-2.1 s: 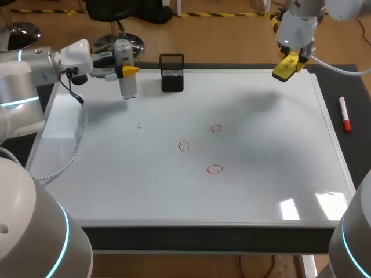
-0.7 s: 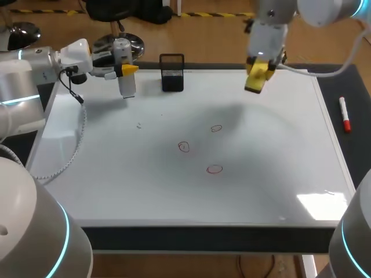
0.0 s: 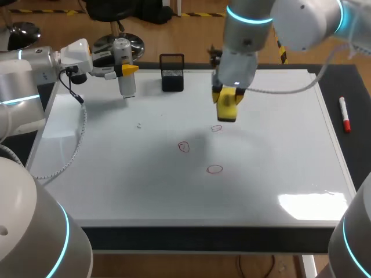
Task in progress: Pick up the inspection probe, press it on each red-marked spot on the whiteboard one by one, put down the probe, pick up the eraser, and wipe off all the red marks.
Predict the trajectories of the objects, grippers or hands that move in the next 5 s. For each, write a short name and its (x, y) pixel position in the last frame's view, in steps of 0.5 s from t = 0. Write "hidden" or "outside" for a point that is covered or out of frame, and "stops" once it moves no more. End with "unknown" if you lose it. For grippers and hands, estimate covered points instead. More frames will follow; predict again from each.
yellow whiteboard eraser: (227, 103) (206, 120) (187, 128) (172, 142) (174, 145) (175, 146) (184, 144) (194, 142) (193, 140) (180, 134) (169, 148)
robot's right gripper: (228, 100) (206, 117) (185, 125) (172, 138) (174, 141) (176, 142) (185, 140) (196, 138) (193, 135) (181, 130) (169, 141)

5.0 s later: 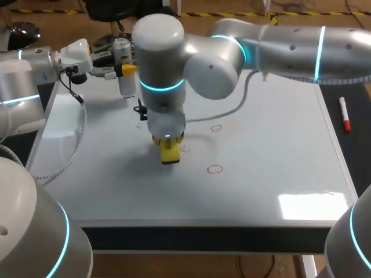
yellow whiteboard eraser: (169, 148) (170, 152) (173, 155) (181, 154) (190, 153) (197, 145) (202, 127) (220, 111) (245, 95) (271, 79) (280, 76)
robot's right gripper: (169, 141) (170, 146) (173, 149) (180, 149) (190, 149) (197, 146) (198, 129) (225, 94) (255, 78) (274, 77) (285, 74)

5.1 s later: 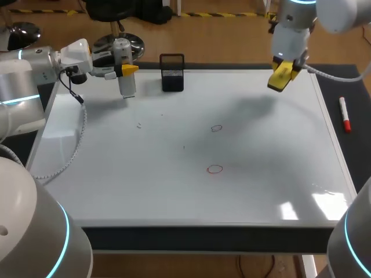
gray inspection probe: (125, 68) (125, 68) (134, 65) (160, 65) (185, 70) (202, 79) (212, 90) (217, 97) (218, 99) stops
robot's left gripper: (132, 59) (132, 59) (141, 55) (171, 55) (194, 63) (212, 73) (222, 84) (228, 92) (228, 95) stops

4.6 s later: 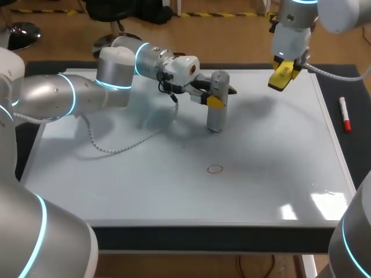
gray inspection probe: (218, 101) (218, 102) (219, 104) (218, 101) (217, 98) (214, 92) (191, 78) (160, 66) (143, 62) (135, 61) (130, 61)
robot's left gripper: (228, 96) (228, 97) (228, 100) (229, 101) (229, 101) (223, 85) (201, 71) (166, 59) (143, 52) (136, 51) (136, 51)

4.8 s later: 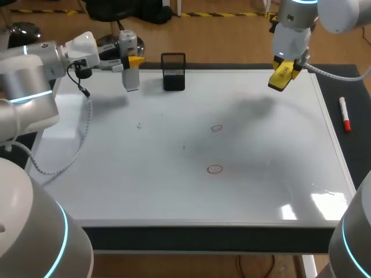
yellow whiteboard eraser: (282, 75) (281, 76) (279, 78) (257, 88) (238, 103) (225, 115) (214, 124) (212, 129) (216, 130) (219, 132) (224, 133)
robot's right gripper: (286, 73) (286, 73) (284, 75) (260, 84) (239, 99) (223, 111) (214, 121) (209, 125) (211, 128) (218, 128) (226, 129)

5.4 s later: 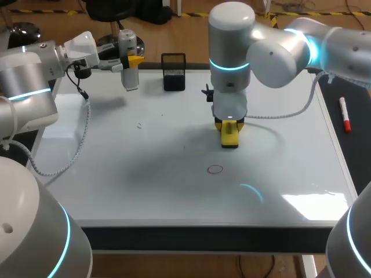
gray inspection probe: (129, 60) (129, 60) (129, 60) (129, 60) (129, 60) (129, 60) (129, 60) (129, 60) (134, 65) (144, 78) (156, 94)
yellow whiteboard eraser: (230, 133) (232, 120) (251, 93) (263, 76) (269, 67) stops
robot's left gripper: (135, 51) (135, 51) (135, 51) (135, 51) (135, 51) (135, 51) (135, 51) (135, 51) (141, 55) (151, 66) (164, 85)
robot's right gripper: (230, 129) (232, 116) (252, 89) (264, 73) (271, 65) (271, 63) stops

